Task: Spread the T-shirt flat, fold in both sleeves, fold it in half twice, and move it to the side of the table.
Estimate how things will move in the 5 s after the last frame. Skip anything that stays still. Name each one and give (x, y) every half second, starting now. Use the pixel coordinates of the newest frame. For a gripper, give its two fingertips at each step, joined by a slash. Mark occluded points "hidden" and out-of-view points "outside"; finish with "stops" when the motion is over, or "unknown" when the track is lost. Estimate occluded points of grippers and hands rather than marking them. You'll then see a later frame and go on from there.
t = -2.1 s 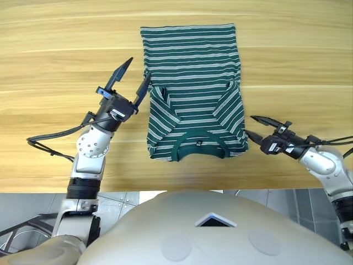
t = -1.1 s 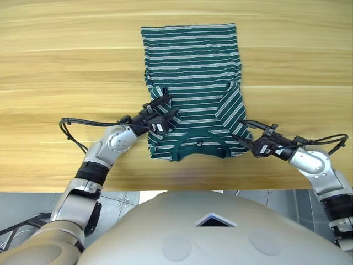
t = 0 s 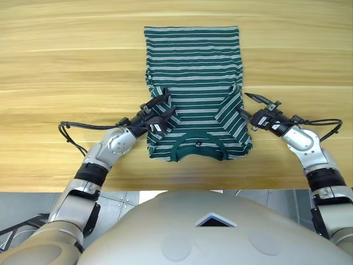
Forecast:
green striped T-shirt: (196, 93) (195, 92) (195, 90) (195, 91) (194, 91) (194, 91) (194, 91) (191, 87) (189, 82) (190, 70) (189, 63)
left gripper: (170, 94)/(176, 107) (163, 77)/(174, 91) (151, 78)/(163, 92) (133, 119)/(135, 131) (159, 140)/(155, 153) (160, 134)/(157, 145) (159, 140)/(158, 144) (152, 126)/(152, 128) (143, 106)/(144, 109) (145, 68)/(147, 70) (140, 41)/(143, 43)
right gripper: (244, 93)/(236, 108) (240, 70)/(228, 83) (232, 62)/(222, 77) (291, 73)/(277, 88) (259, 118)/(256, 130) (246, 127)/(244, 139) (241, 134)/(241, 139) (242, 123)/(242, 126) (244, 107)/(243, 110) (240, 54)/(238, 57) (235, 32)/(233, 35)

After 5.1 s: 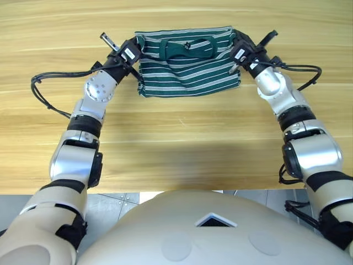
green striped T-shirt: (188, 62) (188, 60) (187, 59) (191, 71) (196, 87) (208, 106) (210, 106) (191, 97) (181, 101) (183, 108) (186, 107)
left gripper: (139, 36)/(141, 39) (136, 35)/(148, 40) (117, 9)/(138, 16) (101, 4)/(119, 4) (89, 8)/(107, 9) (118, 5)/(135, 14) (192, 48)/(196, 62) (190, 61)/(193, 75) (165, 53)/(176, 65) (122, 31)/(140, 37) (74, 6)/(96, 9)
right gripper: (234, 30)/(232, 33) (231, 20)/(221, 31) (227, 3)/(211, 13) (213, 41)/(204, 47) (196, 92)/(197, 101) (243, 77)/(235, 91) (284, 2)/(263, 17) (278, 9)/(260, 23) (262, 31)/(247, 44) (233, 79)/(224, 92) (208, 125)/(205, 138)

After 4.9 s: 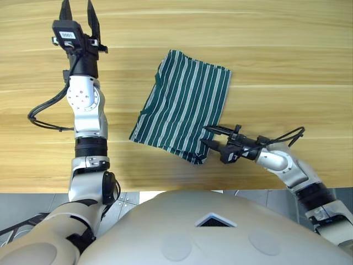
green striped T-shirt: (183, 108) (201, 105) (201, 105) (202, 105) (203, 106) (204, 106) (204, 105) (204, 104) (203, 103) (202, 100) (196, 100)
left gripper: (66, 0)/(89, 0) (107, 32)/(125, 45) (157, 145)/(154, 157) (171, 135)/(167, 147) (177, 135)/(174, 148) (180, 143)/(175, 155) (180, 143)/(177, 149) (179, 135)/(177, 138) (178, 132)/(177, 134) (170, 132)/(170, 134) (165, 131)/(164, 134)
right gripper: (203, 128)/(200, 140) (228, 116)/(226, 130) (262, 115)/(258, 126) (252, 119)/(249, 130) (249, 122)/(247, 134) (250, 125)/(247, 136) (249, 129)/(247, 140) (244, 133)/(243, 145) (234, 134)/(234, 145) (232, 138)/(232, 141) (226, 133)/(226, 136)

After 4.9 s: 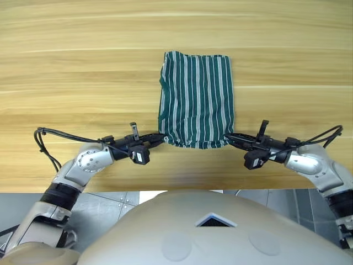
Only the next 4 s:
green striped T-shirt: (197, 100) (194, 98) (199, 86) (199, 82) (192, 76) (190, 73) (217, 70) (263, 65) (290, 62)
left gripper: (167, 135)/(166, 138) (158, 115)/(158, 118) (159, 77)/(161, 80) (164, 76)/(165, 78) (139, 50)/(152, 59) (101, 33)/(122, 40) (79, 36)/(101, 37) (72, 48)/(93, 46) (68, 55)/(88, 51)
right gripper: (224, 135)/(224, 139) (233, 122)/(232, 125) (238, 67)/(236, 71) (234, 54)/(232, 58) (229, 38)/(219, 54) (213, 22)/(198, 44) (230, 24)/(218, 42) (276, 38)/(270, 47) (303, 47)/(301, 50)

